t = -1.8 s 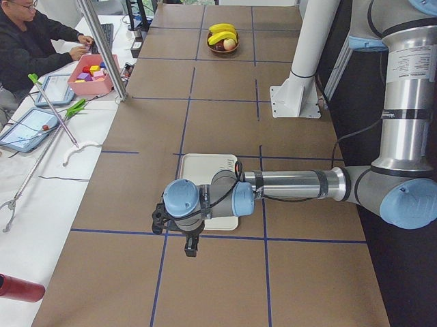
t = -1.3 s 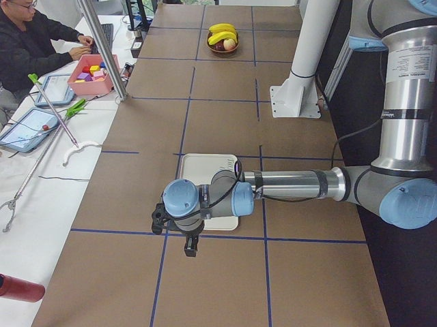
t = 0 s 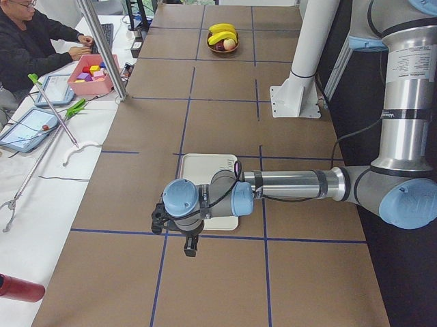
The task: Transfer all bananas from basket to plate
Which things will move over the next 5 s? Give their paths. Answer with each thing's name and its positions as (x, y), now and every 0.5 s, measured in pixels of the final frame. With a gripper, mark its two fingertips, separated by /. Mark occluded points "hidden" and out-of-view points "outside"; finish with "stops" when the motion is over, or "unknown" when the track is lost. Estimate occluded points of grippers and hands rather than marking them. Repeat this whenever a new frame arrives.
robot's left gripper: (194, 248)/(198, 222) (194, 247)/(197, 221) (192, 244)/(195, 218) (189, 241)/(192, 215) stops
robot's right gripper: (214, 0)/outside outside (206, 2)/outside (208, 8)/(207, 4) (219, 16)/(217, 11) (224, 25)/(222, 20) (226, 30)/(224, 26) (227, 34)/(226, 29) stops

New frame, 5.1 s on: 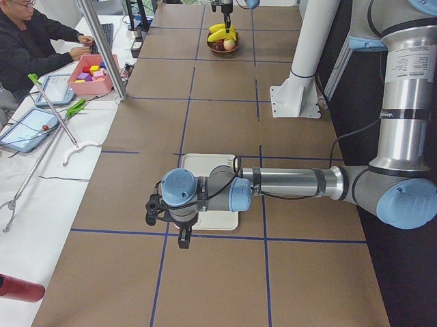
bright yellow banana: (222, 35) (217, 41) (211, 47) (206, 53) (211, 58) (217, 63) (223, 67) (223, 67) (223, 67) (221, 67) (212, 77)
robot's left gripper: (187, 241)/(190, 215) (185, 238)/(188, 212) (175, 206)/(176, 184) (175, 152)/(172, 132) (187, 108)/(179, 90) (202, 83)/(194, 66) (206, 72)/(199, 55) (211, 71)/(204, 55) (210, 68)/(207, 59) (209, 67)/(207, 61) (200, 77)/(198, 71)
robot's right gripper: (227, 32)/(227, 30) (222, 29)/(221, 28) (214, 41)/(214, 40) (212, 50)/(212, 49) (215, 57)/(215, 57) (224, 63)/(223, 64) (227, 66)/(227, 67) (228, 66)/(227, 67) (228, 66)/(227, 67) (228, 63)/(227, 65) (226, 55)/(225, 59)

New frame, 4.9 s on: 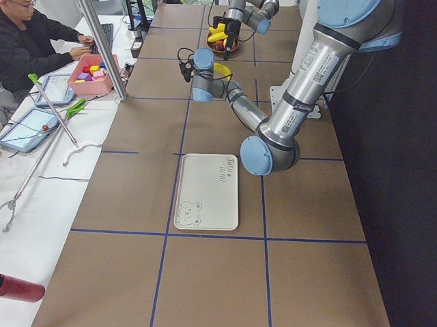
bright yellow banana: (215, 70) (194, 116) (194, 151) (196, 184) (198, 199) (198, 203) (198, 207) stops
robot's left gripper: (203, 74)/(200, 68) (187, 114)/(186, 108) (183, 169)/(182, 163) (185, 193)/(185, 187) (187, 204)/(186, 198) (189, 208)/(187, 193) (188, 195)/(186, 177) (188, 184)/(186, 166) (192, 171)/(188, 154) (193, 168)/(189, 151) (193, 167)/(189, 150)
robot's right gripper: (226, 56)/(225, 60) (218, 46)/(218, 49) (214, 41)/(213, 40) (215, 41)/(213, 36) (214, 40)/(213, 35) (213, 39)/(212, 34) (216, 34)/(215, 28) (223, 27)/(221, 20) (225, 28)/(226, 21) stops

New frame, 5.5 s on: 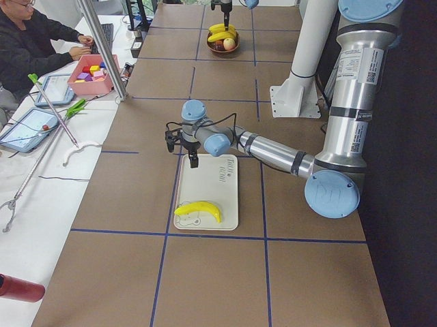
darker yellow banana: (224, 30) (224, 30) (224, 30) (224, 29) (217, 23) (209, 15) (215, 32) (221, 51) (225, 62) stops
robot's left gripper: (193, 167)/(189, 150) (193, 166)/(189, 150) (193, 166)/(189, 150) (193, 166)/(189, 150) (193, 167)/(190, 150) (192, 161)/(188, 144) (190, 124)/(184, 108) (197, 89)/(192, 71) (210, 71)/(203, 53) (214, 66)/(207, 50) (212, 64)/(210, 57)
robot's right gripper: (227, 30)/(227, 24) (227, 31)/(228, 25) (227, 31)/(228, 26) (227, 29)/(228, 26) (226, 12)/(226, 9) (215, 13)/(215, 12) (216, 37)/(216, 36) (226, 53)/(224, 53) (229, 60)/(228, 60) stops

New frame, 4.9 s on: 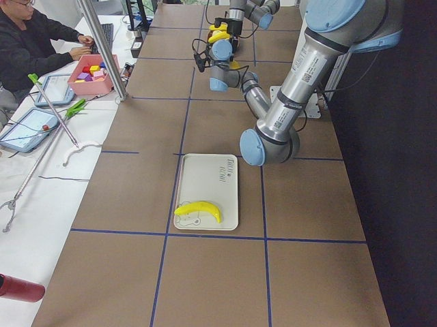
darker yellow banana: (226, 64) (225, 64) (223, 77) (219, 117) (215, 157) (213, 182) (211, 187) (208, 193) stops
robot's left gripper: (212, 64)/(209, 57) (212, 64)/(210, 58) (205, 73)/(203, 66) (192, 112)/(190, 106) (196, 169)/(195, 163) (197, 183)/(196, 177) (198, 190)/(197, 180) (198, 186)/(196, 169) (198, 171)/(195, 153) (197, 164)/(193, 147) (196, 163)/(193, 146)
robot's right gripper: (230, 61)/(229, 61) (231, 59)/(229, 60) (230, 54)/(227, 55) (219, 43)/(219, 43) (211, 37)/(211, 34) (212, 36)/(211, 30) (211, 35)/(210, 29) (214, 32)/(211, 26) (221, 27)/(218, 20) (224, 25)/(221, 17) (223, 26)/(221, 17)

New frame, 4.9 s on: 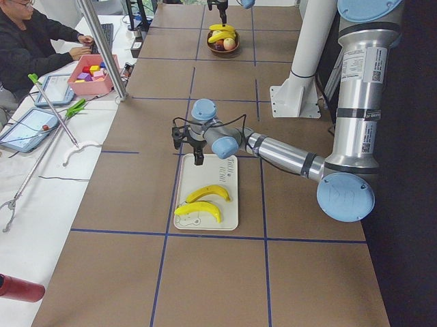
yellow banana: (222, 28) (222, 28) (222, 28) (222, 28) (220, 21) (217, 14) (212, 14) (208, 23) (214, 47) (219, 62) (221, 65)
robot's left gripper: (196, 163)/(193, 146) (196, 163)/(193, 146) (196, 163)/(193, 146) (196, 163)/(193, 145) (195, 161)/(193, 144) (196, 161)/(193, 144) (196, 160)/(193, 143) (193, 143)/(188, 125) (197, 108)/(189, 91) (208, 88)/(200, 71) (215, 75)/(208, 58)
robot's right gripper: (223, 26)/(221, 17) (225, 28)/(222, 19) (226, 30)/(223, 21) (227, 31)/(224, 22) (226, 29)/(225, 25) (225, 19)/(224, 15) (219, 13)/(218, 10) (211, 20)/(210, 19) (217, 47)/(216, 46) (226, 64)/(225, 65) (227, 65)/(226, 66)

